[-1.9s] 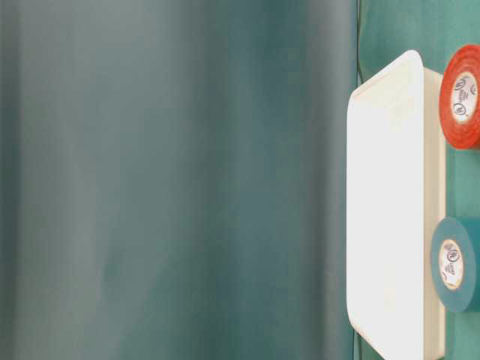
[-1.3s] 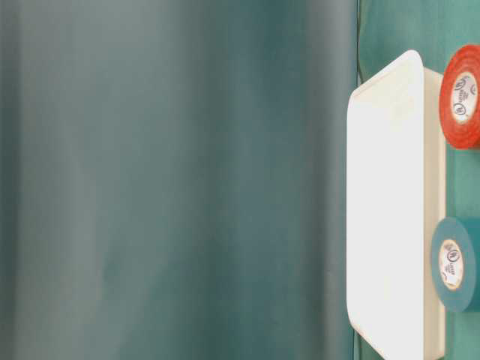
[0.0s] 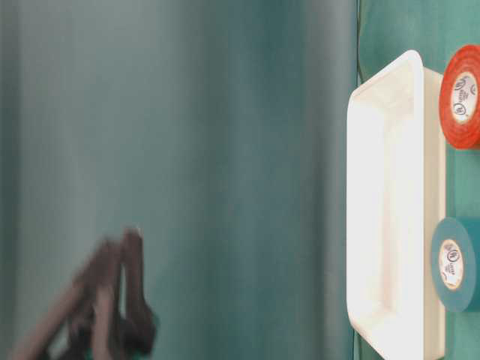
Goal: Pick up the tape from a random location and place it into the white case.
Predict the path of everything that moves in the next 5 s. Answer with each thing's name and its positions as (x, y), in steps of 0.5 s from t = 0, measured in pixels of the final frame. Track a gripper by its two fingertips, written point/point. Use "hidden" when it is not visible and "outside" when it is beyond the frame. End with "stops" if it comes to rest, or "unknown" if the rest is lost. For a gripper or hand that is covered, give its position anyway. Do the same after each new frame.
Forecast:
black robot gripper: (112, 240)/(135, 229) (118, 124)/(137, 135) (123, 31)/(138, 60) (197, 40)/(201, 68) (258, 44)/(251, 73) (272, 48)/(264, 76) (282, 52)/(271, 80) (311, 56)/(295, 85) (347, 59)/(325, 88) (402, 65)/(370, 93) (478, 70)/(461, 97)

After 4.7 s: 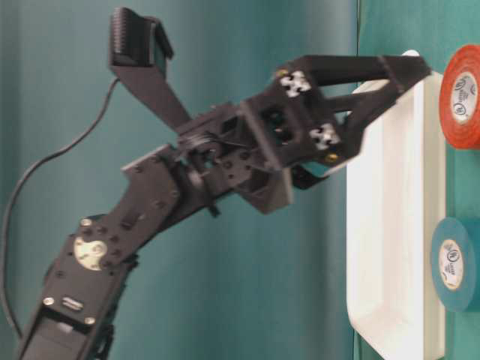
red tape roll: (473, 97) (473, 97) (473, 97) (473, 100) (473, 103) (420, 108) (311, 118) (222, 127) (183, 132) (170, 133) (172, 141)
black robot gripper: (429, 68)/(393, 96) (478, 69)/(467, 96) (478, 66)/(477, 93) (478, 72)/(478, 90) (478, 79)/(478, 91) (428, 87)/(426, 98) (321, 101)/(317, 111) (232, 113)/(225, 123) (189, 119)/(183, 129) (175, 121)/(169, 130) (178, 129)/(172, 138)

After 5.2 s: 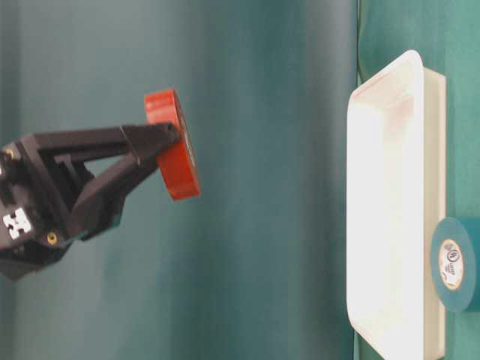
red tape roll: (173, 144) (186, 224) (187, 235) (186, 239) (185, 237) (185, 236) (247, 235) (327, 233) (360, 232) (380, 231) (395, 231)
black robot gripper: (179, 133)/(173, 141) (193, 223)/(187, 226) (193, 232)/(187, 236) (193, 234)/(187, 237) (191, 229)/(186, 233) (190, 224)/(185, 228) (257, 222)/(251, 226) (343, 221)/(334, 224) (375, 218)/(366, 223) (396, 218)/(384, 223) (413, 215)/(396, 221)

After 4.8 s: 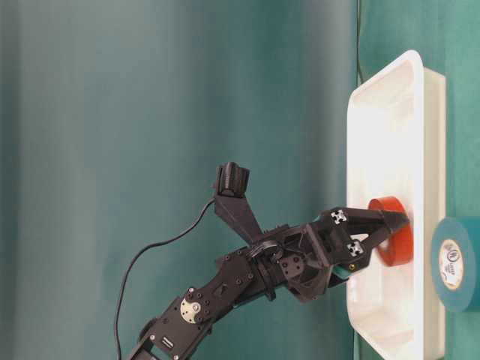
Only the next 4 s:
black robot gripper: (408, 218)/(395, 223) (420, 211)/(397, 218) (335, 209)/(323, 223) (300, 208)/(288, 224) (266, 217)/(258, 233) (239, 224)/(234, 239) (240, 223)/(234, 238) (235, 222)/(230, 237) (227, 223)/(222, 236)

